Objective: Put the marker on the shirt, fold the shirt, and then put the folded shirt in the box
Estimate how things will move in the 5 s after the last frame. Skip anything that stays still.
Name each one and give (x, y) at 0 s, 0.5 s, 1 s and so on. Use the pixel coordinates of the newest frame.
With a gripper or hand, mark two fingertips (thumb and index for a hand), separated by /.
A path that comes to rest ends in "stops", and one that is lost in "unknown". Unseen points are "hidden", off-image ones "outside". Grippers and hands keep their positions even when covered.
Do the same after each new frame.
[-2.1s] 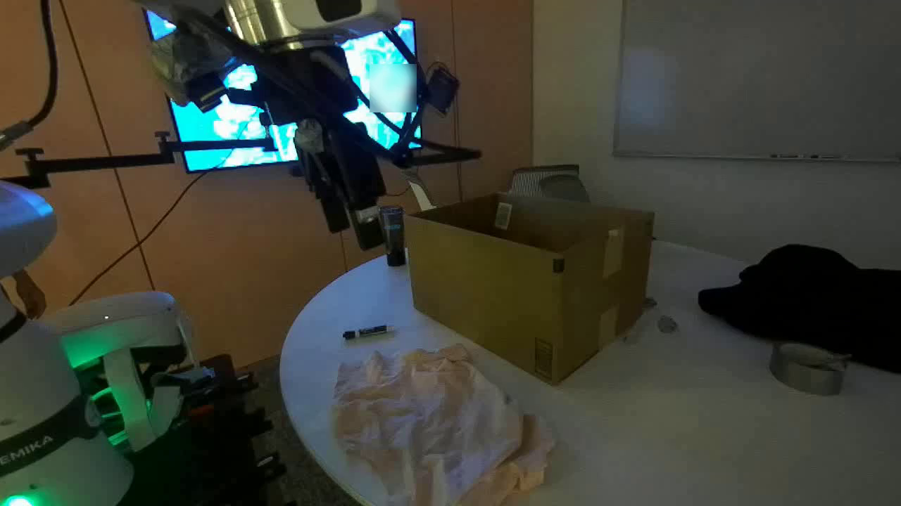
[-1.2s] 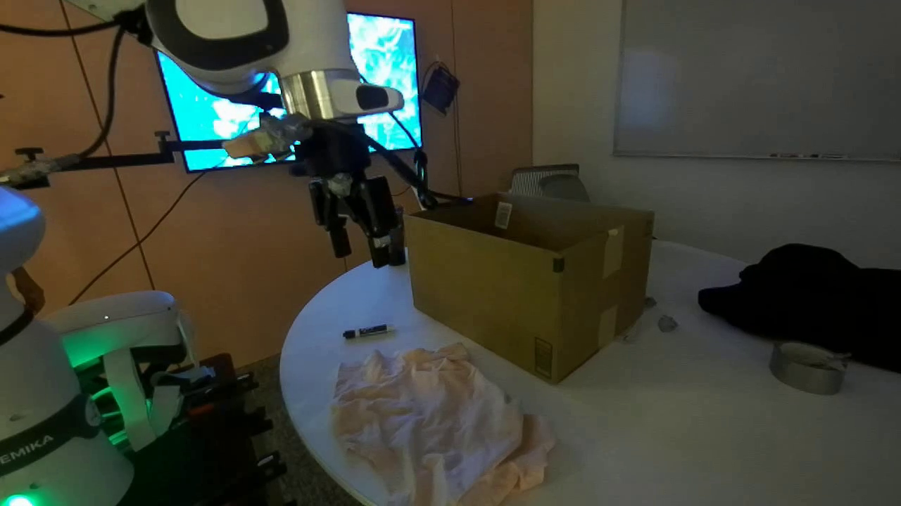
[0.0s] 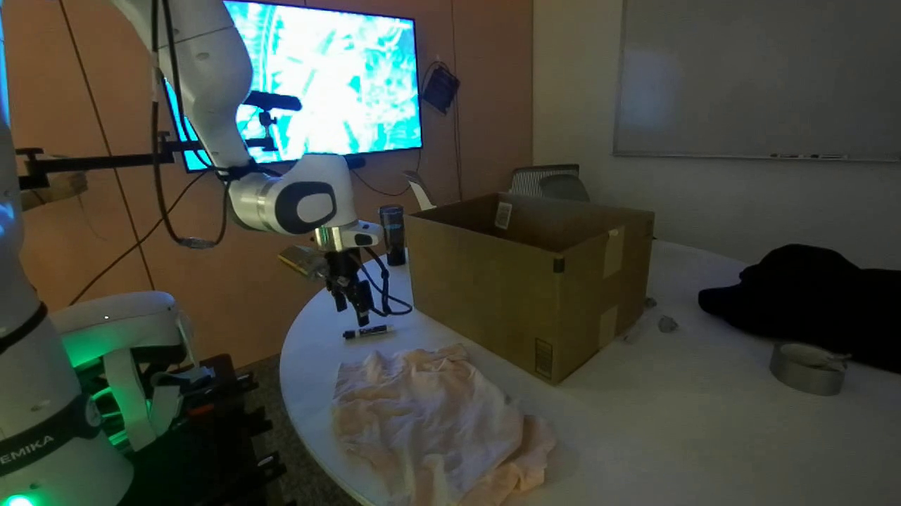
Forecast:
black and white marker: (366, 332) (366, 332) (366, 332) (366, 331) (364, 330) (370, 328) (396, 340) (430, 378) (436, 402) stops
human hand on the right: (70, 174)/(83, 187) (84, 184)/(96, 195) (85, 187)/(97, 199) (80, 177)/(93, 188) (76, 170)/(89, 183) outside outside outside outside outside outside
gripper: (364, 324)/(343, 311) (361, 330)/(345, 316) (370, 342)/(355, 328) (372, 339)/(362, 329) (367, 337)/(362, 334) (368, 332)/(363, 330) (401, 345)/(395, 344) (433, 390)/(427, 387) (441, 411)/(435, 406) (452, 406)/(435, 393) (434, 372)/(413, 361)

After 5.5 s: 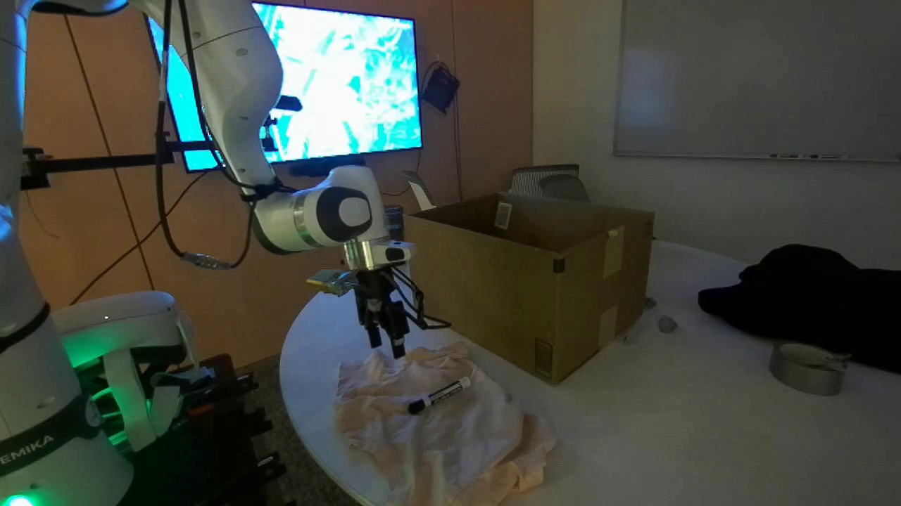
peach shirt: (439, 426) (439, 426) (439, 426) (439, 426) (439, 426) (442, 426) (447, 428) (449, 434) (451, 441) stops
gripper: (400, 355)/(378, 347) (376, 350)/(353, 342) (375, 367)/(354, 354) (378, 372)/(358, 358) (379, 367)/(369, 361) (387, 360)/(386, 359) (416, 350)/(415, 350) (437, 389)/(436, 388) (422, 418)/(417, 407) (422, 448)/(416, 416) (424, 498)/(416, 451)

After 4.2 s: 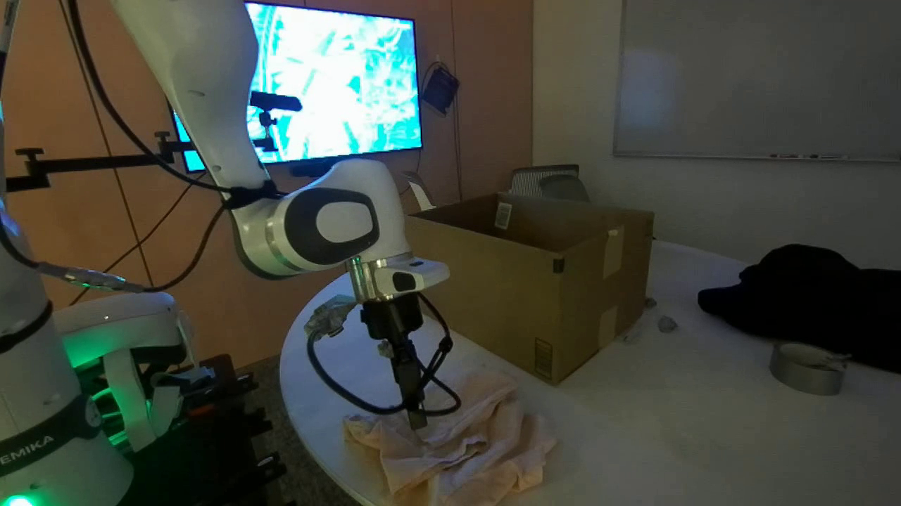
peach shirt: (452, 444) (452, 444) (452, 444) (452, 444) (452, 444) (452, 446) (446, 440) (438, 431) (430, 422) (421, 411) (414, 406)
gripper: (421, 424)/(415, 406) (422, 469)/(416, 430) outside/(418, 464) outside/(442, 501) outside outside outside (452, 443)/(449, 441) (417, 394)/(414, 394) (393, 383)/(390, 384) (383, 380)/(372, 384)

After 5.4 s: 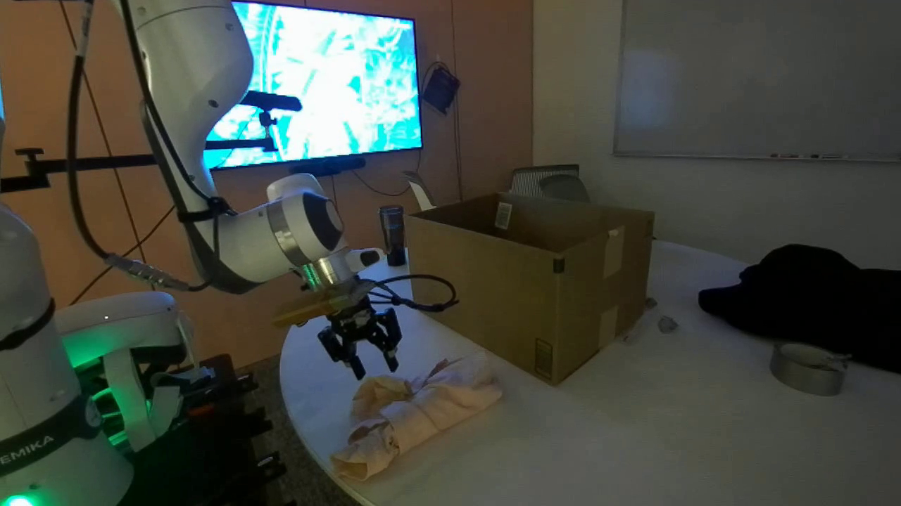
peach shirt: (415, 415) (415, 415) (415, 415) (415, 416) (413, 419) (410, 423) (408, 426) (394, 406) (392, 355) (399, 272) (415, 207)
human hand on the left: outside outside outside (20, 295)/(29, 303) (21, 299)/(30, 308) (22, 303)/(31, 312) (22, 307)/(32, 317) (26, 308)/(36, 318) (29, 308)/(39, 316) (38, 301)/(48, 310) (42, 296)/(53, 304)
gripper: (393, 368)/(364, 376) (411, 373)/(373, 372) (419, 390)/(390, 373) (458, 404)/(427, 383) (465, 431)/(432, 408) (462, 449)/(434, 428) (444, 438)/(434, 431) (419, 397)/(418, 397) (415, 344)/(414, 344) (418, 246)/(417, 246) (434, 188)/(434, 188)

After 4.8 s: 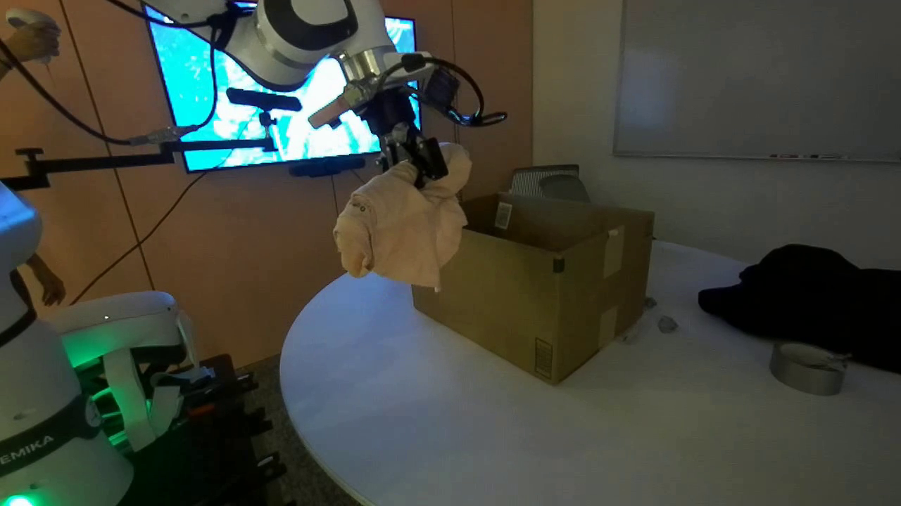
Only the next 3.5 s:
peach shirt: (403, 219) (433, 190) (466, 190) (486, 210) (505, 231) (518, 245) hidden hidden
human hand on the right: (38, 24)/(56, 41) (84, 33)/(103, 49) (127, 67)/(145, 82) outside outside outside outside outside
gripper: (426, 204)/(425, 204) (454, 175)/(453, 175) (487, 174)/(487, 174) (492, 192)/(492, 192) (506, 235)/(505, 235) (521, 254)/(509, 254) (517, 219)/(492, 223) (473, 207)/(444, 215)

